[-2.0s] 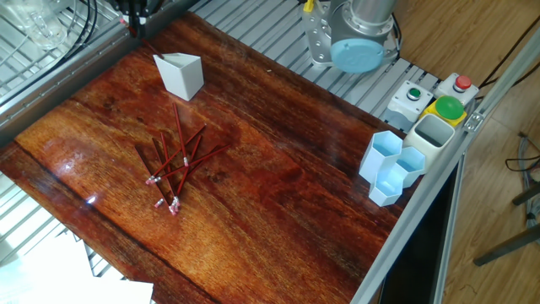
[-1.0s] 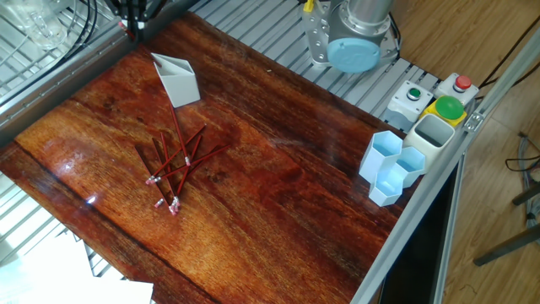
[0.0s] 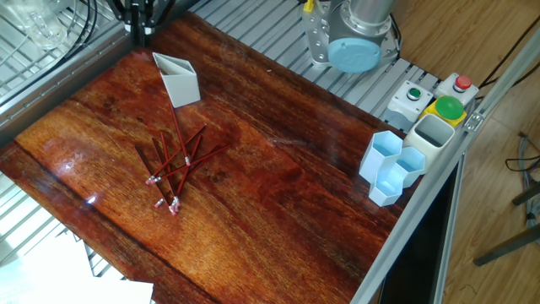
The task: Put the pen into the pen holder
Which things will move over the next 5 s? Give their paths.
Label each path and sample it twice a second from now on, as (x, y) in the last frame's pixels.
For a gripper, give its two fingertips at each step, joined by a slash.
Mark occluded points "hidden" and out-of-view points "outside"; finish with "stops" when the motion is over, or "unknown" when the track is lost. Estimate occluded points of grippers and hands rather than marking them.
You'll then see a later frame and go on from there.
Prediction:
gripper: (149, 47)/(135, 45) (151, 47)/(138, 45) (148, 40)/(147, 40) (150, 26)/(149, 25) (159, 18)/(158, 18) (173, 7)/(172, 7) (191, 29)/(177, 28) (195, 77)/(180, 77) (198, 68)/(180, 69) (192, 81)/(169, 83) (180, 96)/(155, 98)

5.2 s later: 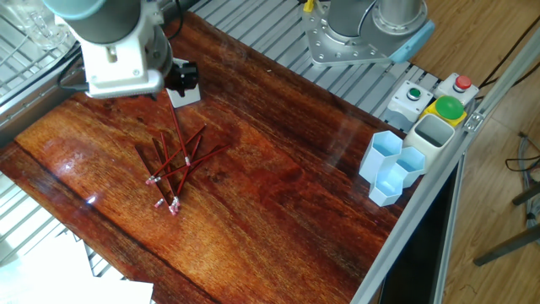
gripper: (181, 92)/(156, 95) (180, 90)/(158, 92) (186, 103)/(160, 106) (191, 98)/(165, 103) (181, 134)/(157, 138) (177, 142)/(156, 145) (179, 140)/(161, 144) (181, 138)/(163, 141) (183, 136)/(166, 140) (186, 135)/(170, 138) (188, 134)/(172, 138)

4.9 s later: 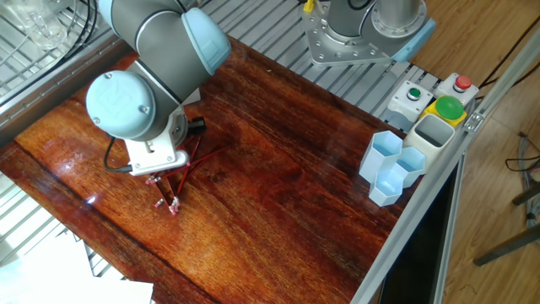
red pencil with eraser: (181, 134) (181, 134) (181, 134) (180, 134) (179, 134) (173, 133) (168, 140) (167, 158) (163, 171) (159, 151) (157, 128)
gripper: (188, 134)/(172, 138) (187, 134)/(172, 137) (187, 135)/(173, 138) (183, 137)/(176, 138) (180, 137)/(178, 138) (172, 134)/(171, 134) (170, 138)/(169, 138) (172, 159)/(171, 159) (158, 178)/(158, 178) (160, 157)/(159, 156) (156, 129)/(155, 129)

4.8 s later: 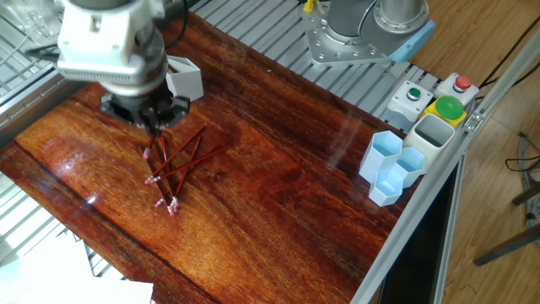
red pencil with eraser: (158, 127) (156, 130) (153, 128) (151, 88) (148, 48) (152, 36) (156, 24) (156, 25) (155, 29) (153, 32) (148, 30)
gripper: (157, 132)/(156, 132) (151, 136)/(151, 136) (150, 138)/(149, 138) (147, 81)/(147, 81) (141, 58)/(141, 58) (141, 52)/(140, 52) (156, 26)/(155, 27) (159, 28)/(158, 28) (161, 31)/(160, 31) (151, 28)/(151, 28) (147, 22)/(146, 22)

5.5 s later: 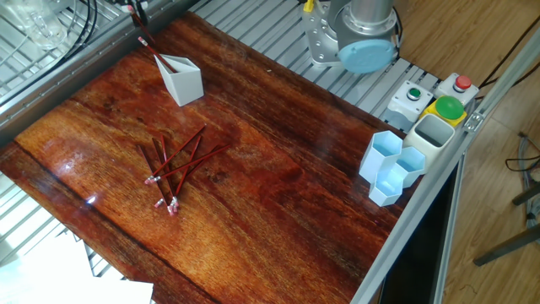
red pencil with eraser: (143, 27) (143, 33) (140, 34) (136, 34) (132, 33) (127, 32) (122, 40) (127, 47) (131, 49) stops
gripper: (144, 24)/(143, 24) (144, 29)/(143, 29) (138, 28)/(137, 28) (134, 28)/(133, 28) (134, 30)/(133, 30) (130, 33)/(129, 33) (127, 41)/(127, 41) (130, 48)/(130, 48) stops

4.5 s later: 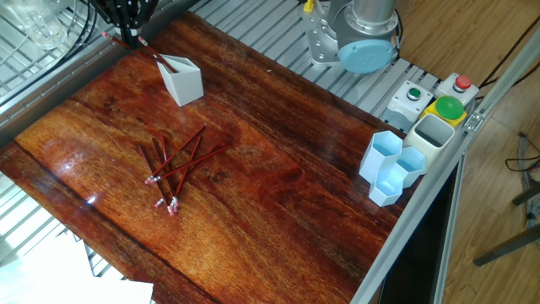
white pen holder: (181, 79) (181, 79) (182, 79) (184, 77) (187, 73) stops
red pencil with eraser: (161, 58) (161, 58) (162, 58) (164, 56) (168, 52) stops
red pencil with eraser: (132, 49) (133, 48) (135, 47) (138, 47) (139, 44) (139, 43) (139, 44) (140, 42) (140, 41) (142, 44) (143, 48)

